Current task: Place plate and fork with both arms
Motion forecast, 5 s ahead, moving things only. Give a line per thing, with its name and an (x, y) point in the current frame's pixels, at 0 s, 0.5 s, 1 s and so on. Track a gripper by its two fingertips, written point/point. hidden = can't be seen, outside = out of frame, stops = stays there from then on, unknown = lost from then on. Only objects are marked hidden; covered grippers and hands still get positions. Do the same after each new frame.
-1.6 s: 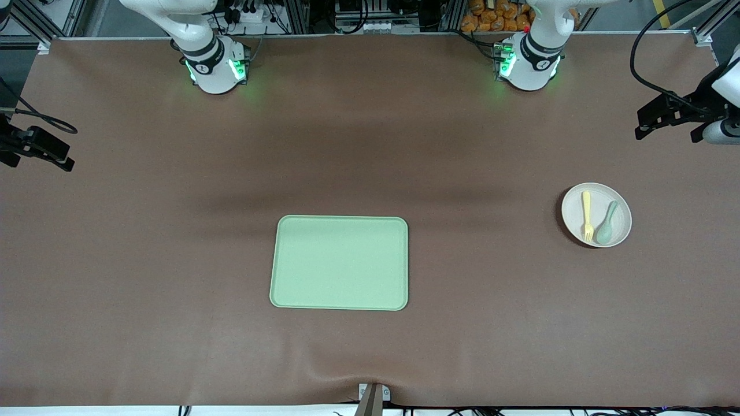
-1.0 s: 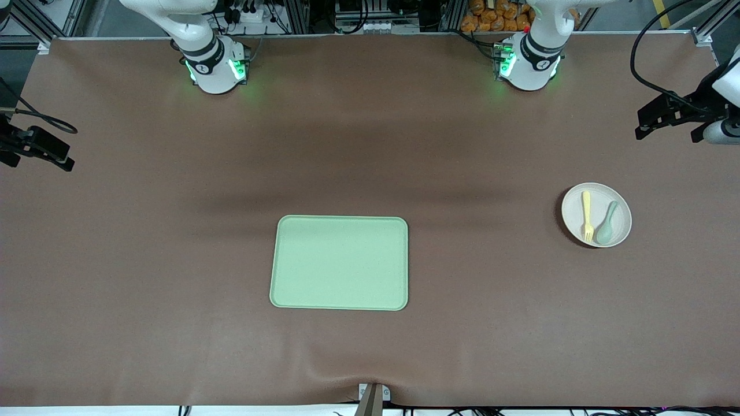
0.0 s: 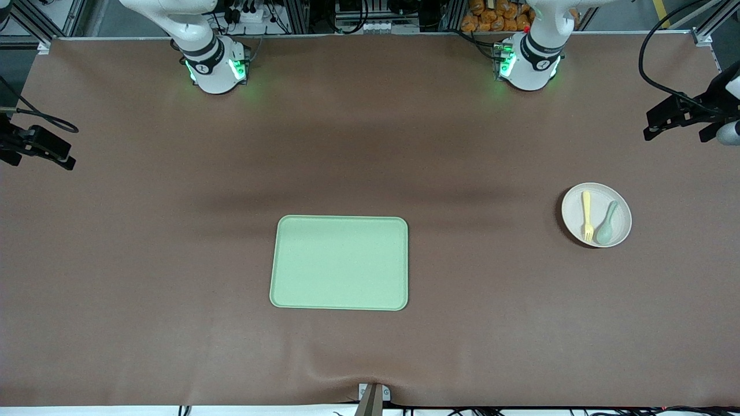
robot's left gripper: (647, 137)/(698, 138) (646, 137)/(697, 138) (645, 138)/(696, 139) (645, 139)/(696, 140) (648, 139)/(699, 140) (658, 144)/(708, 142) (673, 185)/(715, 180) (649, 228)/(684, 225) (655, 228)/(687, 230) (638, 229)/(669, 234) (623, 227)/(653, 233)

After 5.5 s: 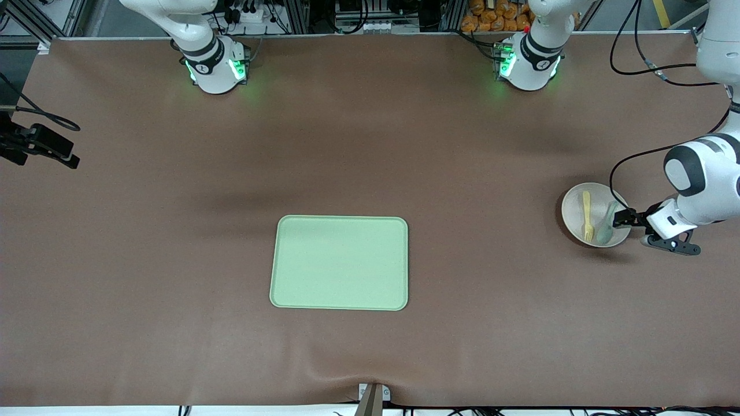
round beige plate: (597, 215) (597, 215) (596, 220) (599, 225) (582, 234) (543, 243) (502, 253) (460, 262) (414, 269) (383, 268) (371, 268)
yellow fork: (587, 216) (587, 216) (588, 223) (592, 229) (576, 238) (536, 247) (496, 256) (454, 266) (409, 273) (378, 271) (367, 271)
pale green spoon: (607, 223) (607, 223) (608, 226) (613, 230) (597, 239) (559, 247) (518, 256) (477, 264) (432, 270) (399, 268) (387, 268)
robot's left gripper: (616, 225)/(646, 232) (620, 227)/(635, 230) (627, 228)/(629, 229) (633, 232)/(634, 232) (619, 240)/(621, 240) (605, 249)/(606, 249) (556, 259)/(557, 260) (496, 260)/(498, 260) (451, 266)/(452, 266) (415, 262)/(417, 262) (403, 265)/(404, 265)
robot's right gripper: (27, 161)/(75, 164) (26, 161)/(74, 164) (26, 161)/(74, 164) (26, 161)/(75, 164) (26, 161)/(74, 164) (26, 161)/(74, 164) (26, 161)/(74, 164) (23, 164)/(71, 167) (20, 164)/(69, 168) (23, 168)/(71, 171) (42, 174)/(89, 177)

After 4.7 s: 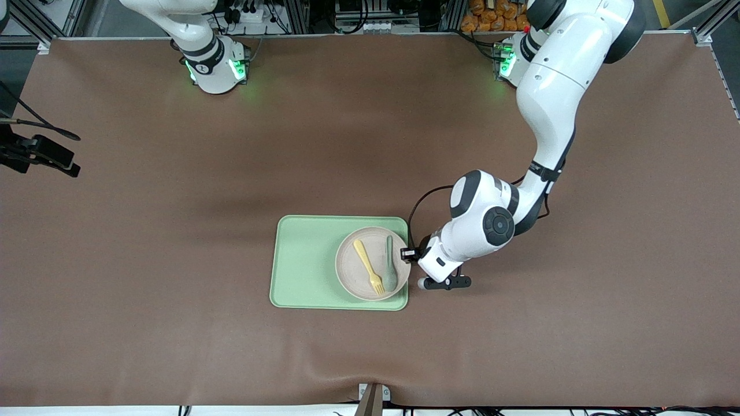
robot's left gripper: (406, 259)/(408, 259) (401, 266)/(403, 266) (397, 264)/(398, 264) (392, 268)/(403, 268) (403, 273)/(434, 271) (500, 286)/(533, 279) (581, 250)/(620, 240) (611, 195)/(655, 187) (620, 148)/(668, 145) (640, 120)/(691, 122) (648, 125)/(698, 126)
robot's right gripper: (28, 168)/(75, 172) (56, 182)/(100, 184) (72, 195)/(115, 196) (89, 203)/(129, 203) (160, 230)/(199, 223) (257, 262)/(292, 249) (329, 262)/(355, 250) (341, 272)/(363, 260) (344, 275)/(365, 264) stops

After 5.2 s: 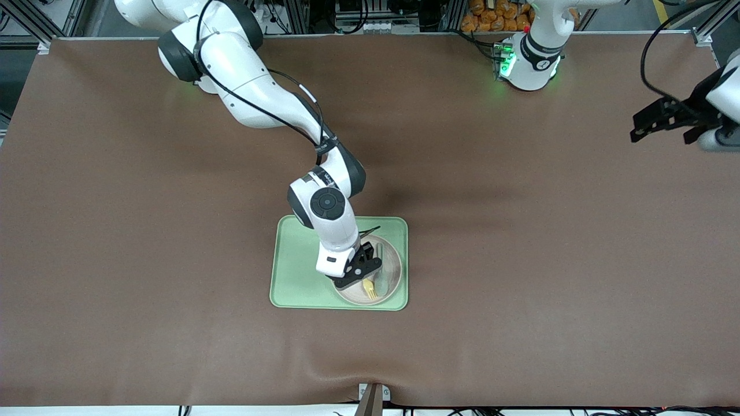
yellow fork: (362, 272) (362, 273) (361, 274) (360, 275) (360, 275) (353, 276) (332, 277) (311, 277) stops
robot's left gripper: (635, 137)/(684, 138) (619, 156)/(669, 158) (612, 141)/(661, 143) stops
robot's right gripper: (343, 278)/(361, 268) (345, 277)/(360, 269) (350, 275)/(358, 270) (352, 274)/(357, 271) (353, 273)/(358, 270) (345, 275)/(350, 272) (304, 282)/(310, 281) (299, 273)/(305, 272) (297, 268)/(303, 267) (295, 265)/(316, 263) (279, 267)/(312, 266)

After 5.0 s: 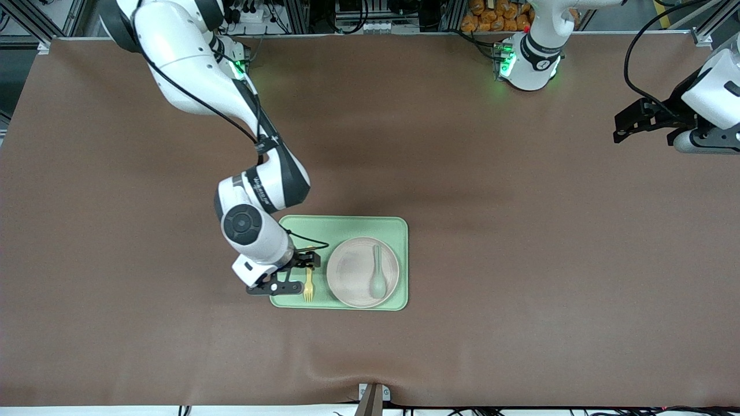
robot's left gripper: (617, 139)/(666, 141) (617, 140)/(666, 141) (615, 140)/(665, 142) (615, 140)/(664, 142) (618, 138)/(669, 140) (629, 128)/(681, 130) (648, 130)/(700, 129) (643, 129)/(695, 128) (638, 123)/(690, 124) (634, 115)/(687, 117) (633, 115)/(686, 117)
robot's right gripper: (277, 268)/(310, 267) (217, 272)/(253, 272) (140, 261)/(181, 258) (73, 222)/(117, 220) (36, 172)/(83, 172) (42, 164)/(90, 161) (33, 167)/(81, 164) (30, 167)/(79, 165) stops

